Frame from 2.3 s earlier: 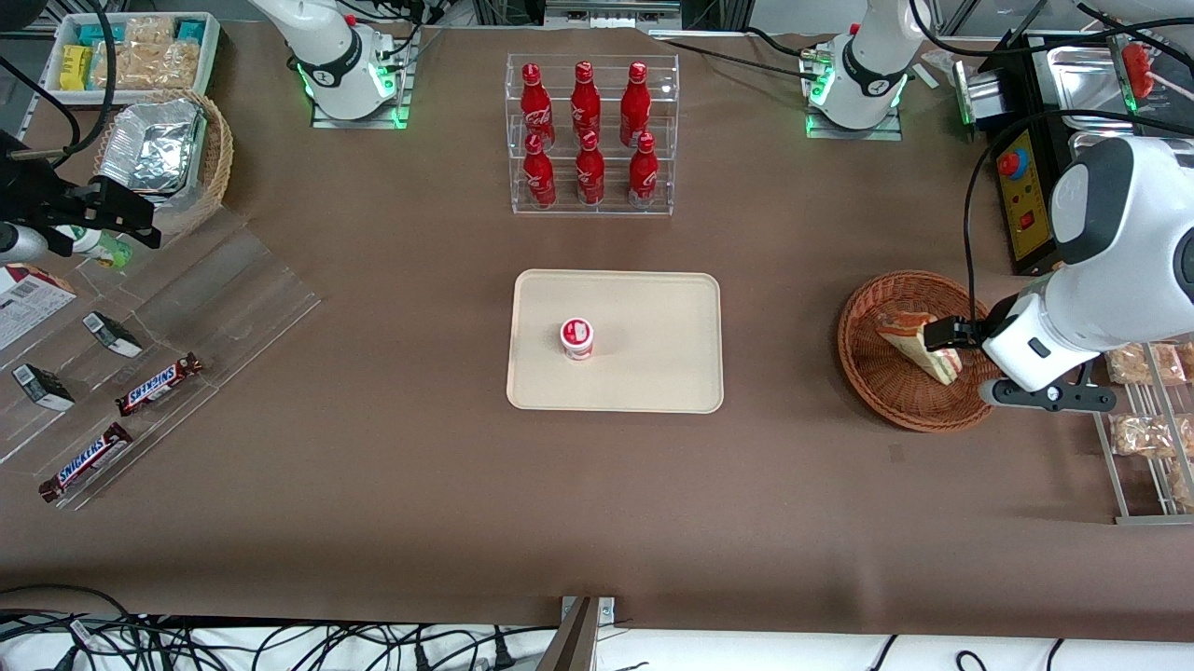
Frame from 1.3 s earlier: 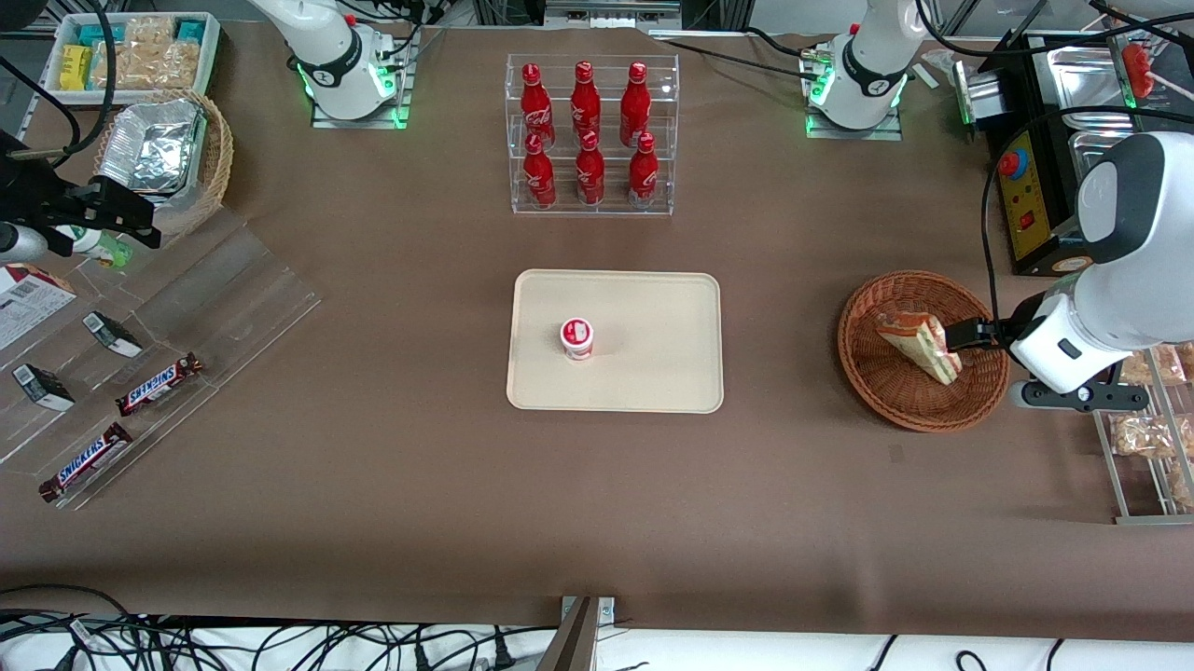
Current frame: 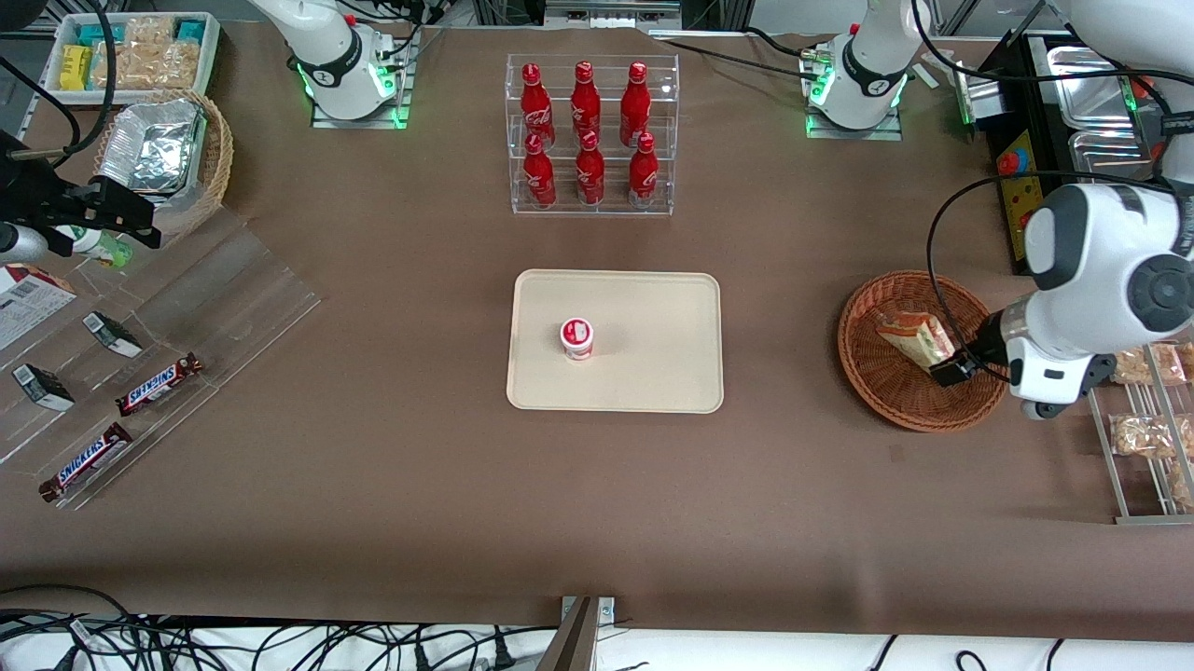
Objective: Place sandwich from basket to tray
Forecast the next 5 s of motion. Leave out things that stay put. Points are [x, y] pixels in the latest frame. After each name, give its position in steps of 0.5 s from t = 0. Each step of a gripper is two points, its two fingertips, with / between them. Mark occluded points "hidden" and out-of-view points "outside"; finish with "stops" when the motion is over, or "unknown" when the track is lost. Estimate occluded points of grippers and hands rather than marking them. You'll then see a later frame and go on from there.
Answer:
wrapped triangular sandwich: [920, 345] [920, 345] [920, 345] [920, 345] [920, 345] [919, 346] [905, 343] [850, 328] [795, 314] [743, 309] [697, 315]
gripper: [935, 371]/[978, 338] [905, 355]/[945, 321] [907, 349]/[946, 316] [906, 346]/[942, 312] [907, 345]/[939, 313] [913, 338]/[927, 324] [915, 332]/[932, 318] [897, 315]/[920, 306] [805, 294]/[828, 290] [723, 271]/[745, 270] [684, 294]/[706, 293]

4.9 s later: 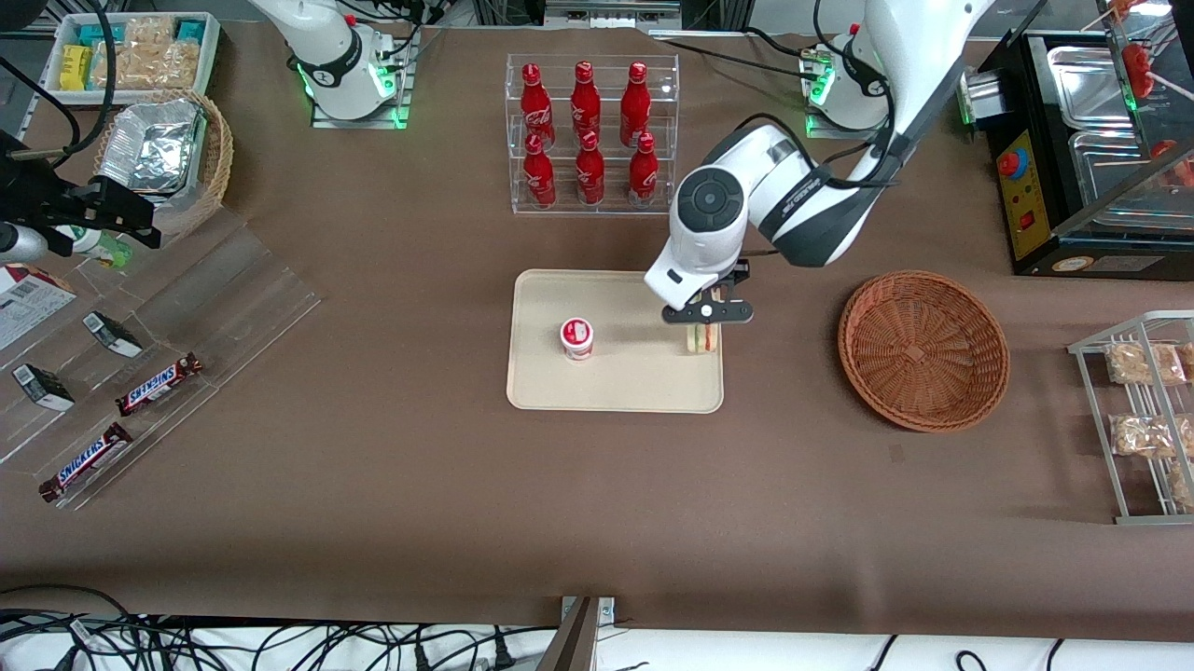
wrapped triangular sandwich: [701, 311] [681, 331] [676, 339] stops
gripper: [690, 288]/[711, 287] [669, 307]/[691, 305] [666, 318]/[686, 316] [659, 318]/[680, 316] [660, 318]/[681, 316] [659, 318]/[682, 316] [649, 318]/[696, 313] [674, 324]/[727, 314] [717, 331]/[775, 318] [772, 327]/[836, 318] [879, 320]/[949, 320]

